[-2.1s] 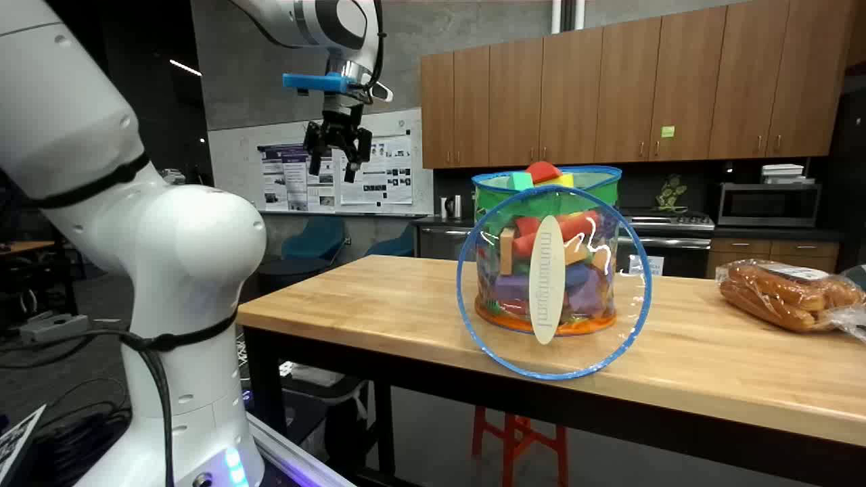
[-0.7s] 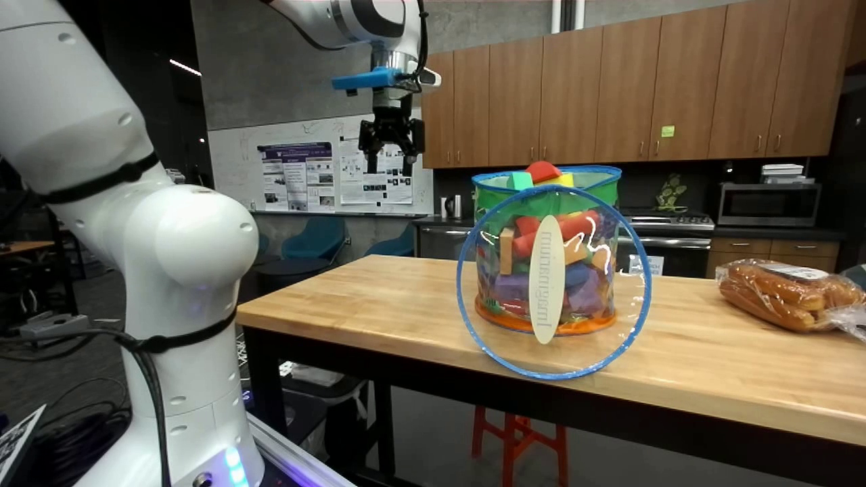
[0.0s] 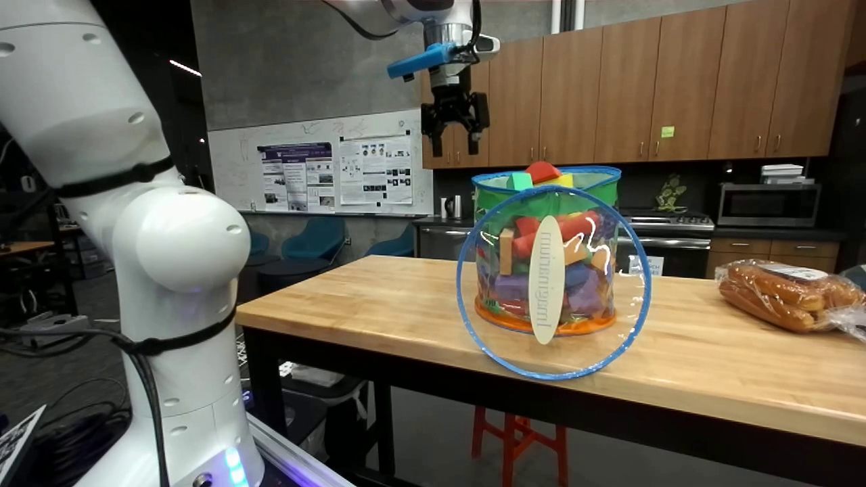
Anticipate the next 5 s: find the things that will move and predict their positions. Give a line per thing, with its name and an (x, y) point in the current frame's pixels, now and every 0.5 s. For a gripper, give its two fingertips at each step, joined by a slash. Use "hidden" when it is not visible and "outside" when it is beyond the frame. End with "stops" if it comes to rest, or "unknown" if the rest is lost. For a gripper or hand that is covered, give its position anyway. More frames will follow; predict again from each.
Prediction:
large green arch block: (522, 193) (522, 193) (522, 193) (519, 193) (517, 193) (520, 186) (522, 179) (495, 150) (464, 126) (412, 168) (393, 199)
gripper: (471, 157)/(438, 159) (500, 163)/(469, 168) (511, 173)/(485, 179) (525, 182)/(502, 191) (526, 194)/(505, 202) (525, 197)/(513, 201) (521, 173)/(509, 178) (506, 125)/(495, 132) (468, 114)/(456, 121) (419, 160)/(406, 162) (399, 203)/(385, 202)

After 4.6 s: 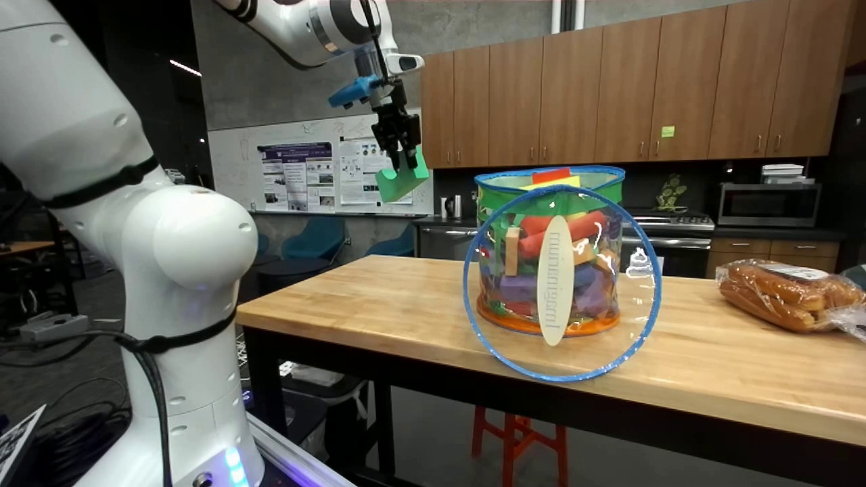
large green arch block: (402, 176) (391, 205) (395, 256) (406, 291) stops
gripper: (413, 170)/(400, 171) (398, 209)/(384, 207) (406, 210)/(386, 208) (441, 183)/(415, 181) (483, 151)/(458, 151) (509, 158)/(492, 155) (524, 165)/(514, 161) (532, 171)/(523, 166) (537, 169)/(529, 165) (544, 177)/(537, 174) (546, 178)/(539, 176)

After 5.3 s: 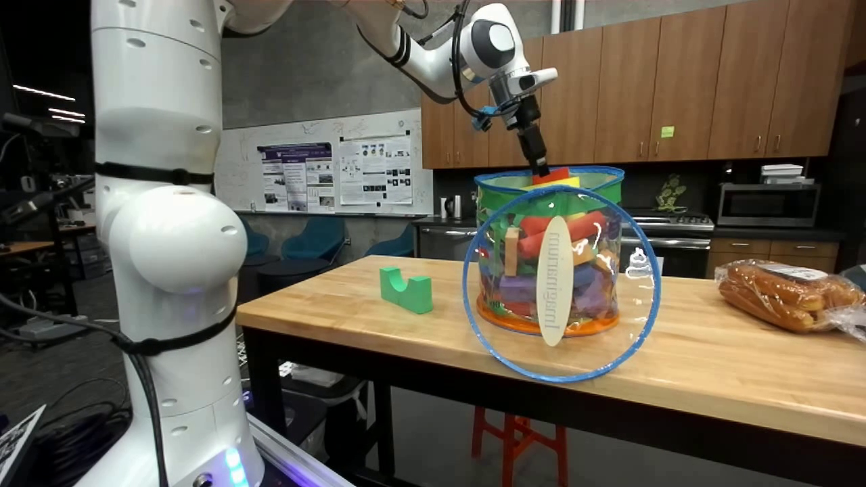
gripper: (545, 177)/(538, 175) (544, 181)/(537, 180) (548, 185)/(544, 184) (548, 191)/(548, 191) (540, 198)/(537, 198) (530, 173)/(525, 175) (517, 182)/(512, 184) (517, 196)/(513, 196) (511, 212)/(507, 212) (508, 218)/(506, 218) (510, 209)/(508, 208)

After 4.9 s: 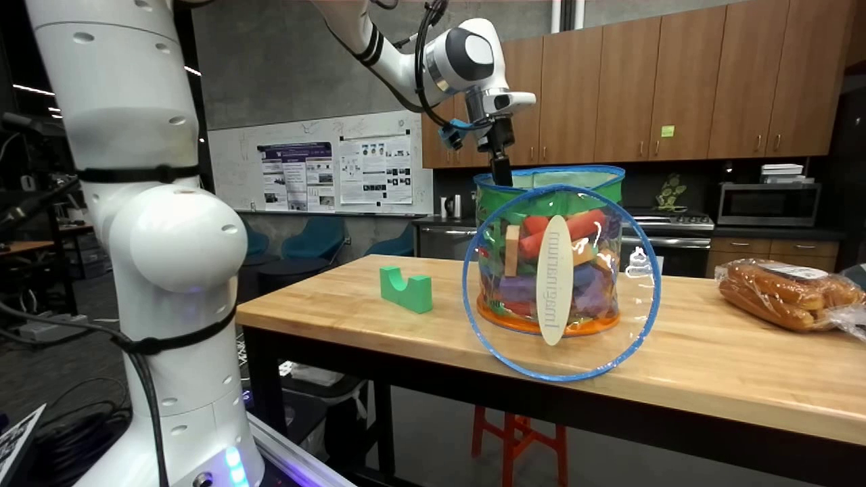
small green arch block: (509, 207) (501, 176) (483, 145) (431, 150) (407, 183) (394, 209) (395, 223) (396, 237) (400, 247) (412, 244) (413, 271)
gripper: (509, 212)/(508, 212) (509, 178)/(508, 177) (485, 142)/(483, 142) (434, 146)/(430, 146) (410, 181)/(407, 180) (396, 206)/(396, 206) (384, 222)/(388, 221) (387, 237)/(394, 236) (396, 245)/(403, 244) (410, 240)/(417, 239) (414, 230)/(426, 228)

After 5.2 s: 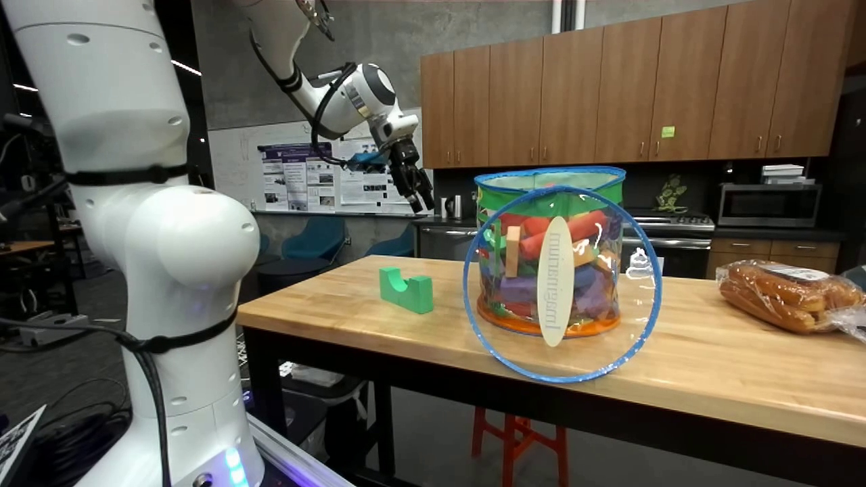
red arch block: hidden hidden hidden hidden hidden hidden hidden (530, 183) (515, 150) (480, 141) (434, 162)
gripper: (420, 213)/(432, 210) (451, 167)/(453, 164) (477, 164)/(479, 161) (497, 176)/(499, 171) (509, 191)/(512, 186) (518, 203)/(522, 198) (519, 212)/(522, 209) (520, 186)/(522, 183) (510, 147)/(512, 144) (468, 124)/(470, 121) (411, 142)/(412, 139)

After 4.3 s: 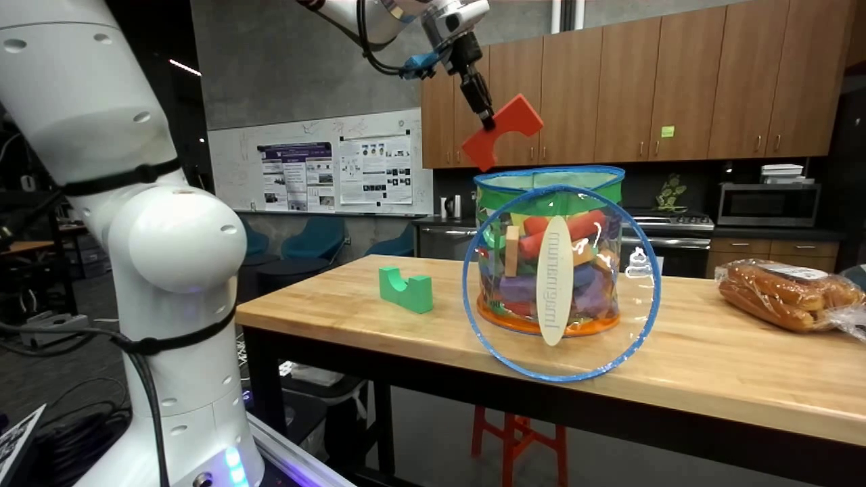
red arch block: (502, 131) (455, 152) (409, 173) (366, 193) (371, 203) (377, 213) (383, 223) (391, 231) (398, 239) (398, 246) (398, 254)
gripper: (492, 131)/(494, 128) (436, 130)/(437, 127) (389, 160)/(390, 156) (359, 189)/(362, 186) (356, 207)/(359, 204) (363, 212)/(367, 208) (379, 218)/(383, 215) (389, 223)/(394, 220) (394, 233)/(398, 231) (398, 242)/(402, 239) (395, 248)/(399, 246)

